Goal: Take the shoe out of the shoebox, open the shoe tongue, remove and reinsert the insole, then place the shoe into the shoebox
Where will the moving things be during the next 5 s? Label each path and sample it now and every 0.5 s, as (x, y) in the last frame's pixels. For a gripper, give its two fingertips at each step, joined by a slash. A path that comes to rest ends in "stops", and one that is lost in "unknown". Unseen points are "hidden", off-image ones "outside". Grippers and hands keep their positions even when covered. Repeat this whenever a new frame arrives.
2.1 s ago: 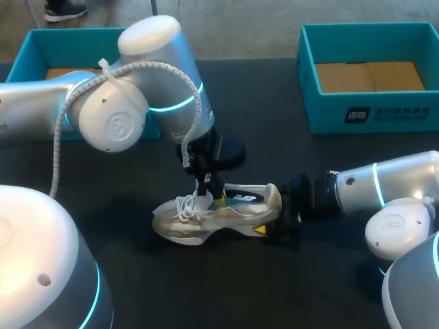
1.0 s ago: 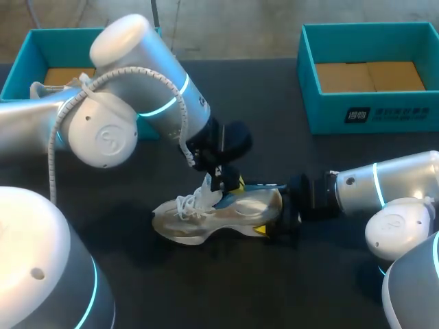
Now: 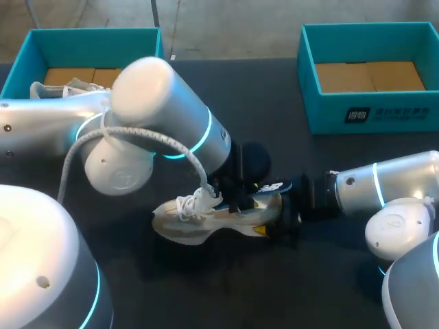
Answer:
blue and black insole: (234, 199) (234, 199) (234, 199) (236, 198) (242, 194) (252, 186) (259, 172) (260, 156) (256, 145) (247, 142) (247, 140)
robot's left gripper: (253, 190)/(254, 206) (254, 188)/(256, 204) (254, 186)/(255, 201) (254, 190)/(255, 194) (261, 189)/(262, 191) (270, 180)/(271, 182) (276, 160)/(276, 162) (281, 141)/(281, 143) (274, 131)/(274, 133) (260, 126)/(259, 127) (260, 121)/(259, 123)

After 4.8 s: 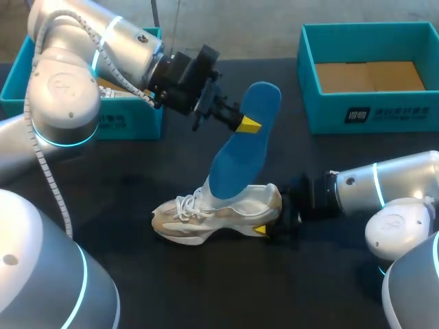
blue and black insole: (244, 143) (252, 134) (264, 119) (271, 105) (271, 92) (277, 88) (283, 85) (279, 74) (284, 79) (285, 95) (285, 103)
robot's left gripper: (259, 127)/(259, 129) (264, 119)/(264, 120) (272, 97)/(272, 98) (276, 82)/(276, 83) (276, 63)/(276, 64) (288, 50)/(288, 51) (292, 46)/(292, 47) (290, 42)/(290, 42) (296, 45)/(296, 45) (297, 61)/(296, 60) (297, 70)/(297, 70)

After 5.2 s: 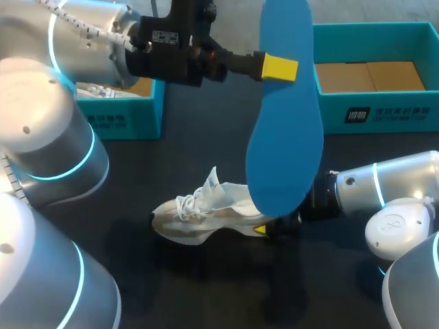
robot's right gripper: (255, 231)/(256, 203) (255, 231)/(256, 203) (254, 233)/(256, 202) (255, 231)/(257, 200) (262, 228)/(264, 196) (271, 223)/(271, 190) (276, 218)/(279, 186) (274, 217)/(279, 185) (275, 217)/(279, 184) (267, 213)/(269, 180) (265, 213)/(267, 181)

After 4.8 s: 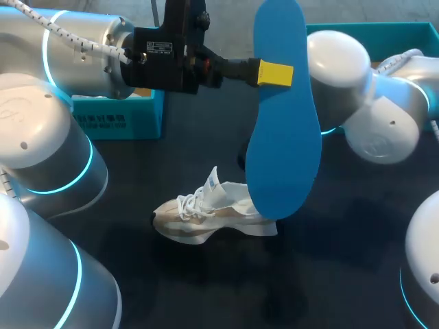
white and beige sneaker: (219, 213) (219, 213) (219, 213) (219, 213) (219, 213) (219, 213) (218, 207) (221, 201) (226, 197) (228, 196) (237, 186)
robot's right gripper: (266, 214)/(268, 181) (264, 213)/(267, 181) (264, 212)/(265, 179) (252, 203)/(251, 172) (245, 206)/(244, 179) (244, 201)/(244, 195) (244, 199)/(244, 198) (253, 202)/(254, 201) (254, 204)/(255, 203) (257, 202)/(258, 202) (261, 201)/(263, 201)

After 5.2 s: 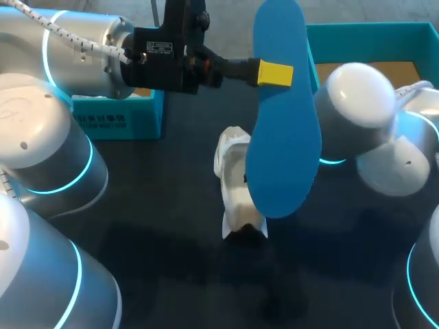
white and beige sneaker: (241, 182) (235, 191) (233, 196) stops
blue and black insole: (284, 113) (284, 113) (284, 113) (284, 113) (284, 113) (284, 113) (284, 113) (284, 113) (284, 113) (281, 112) (267, 105)
robot's left gripper: (292, 78)/(292, 77) (292, 78)/(292, 77) (292, 78)/(292, 77) (292, 78)/(292, 77) (292, 78)/(292, 77) (292, 78)/(292, 77) (292, 78)/(292, 77) (292, 78)/(292, 77) (292, 78)/(292, 77) (291, 80)/(291, 79) (276, 97)/(276, 98)
robot's right gripper: (258, 203)/(260, 203) (252, 214)/(253, 214) (248, 217)/(249, 217) (228, 208)/(255, 215) (220, 185)/(252, 196) (221, 180)/(251, 194) (244, 166)/(266, 188) (268, 149)/(281, 175) (288, 147)/(294, 173) stops

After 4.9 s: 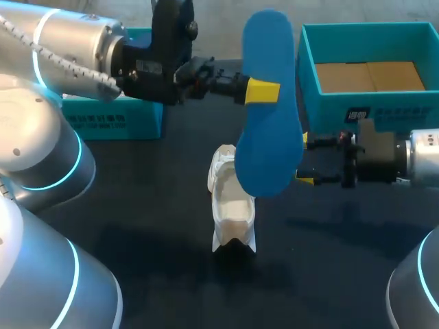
blue and black insole: (269, 106) (258, 101) (257, 104) (246, 109) (223, 120) (219, 119) (214, 118) (214, 123) (214, 137) (212, 155) (215, 162)
robot's left gripper: (279, 92)/(278, 93) (267, 96)/(266, 98) (265, 99)/(265, 101) (252, 105)/(252, 108) (227, 119)/(227, 121) (216, 117)/(216, 120) (217, 116)/(216, 119) (218, 124)/(218, 126) (217, 145)/(217, 146) (212, 166)/(212, 168) (216, 170)/(216, 172)
robot's right gripper: (289, 148)/(295, 174) (289, 148)/(295, 174) (289, 148)/(295, 175) (289, 148)/(295, 174) (289, 148)/(295, 174) (289, 148)/(296, 174) (289, 148)/(295, 174) (289, 148)/(295, 174) (288, 148)/(295, 174) (285, 143)/(291, 169) (267, 135)/(273, 162)

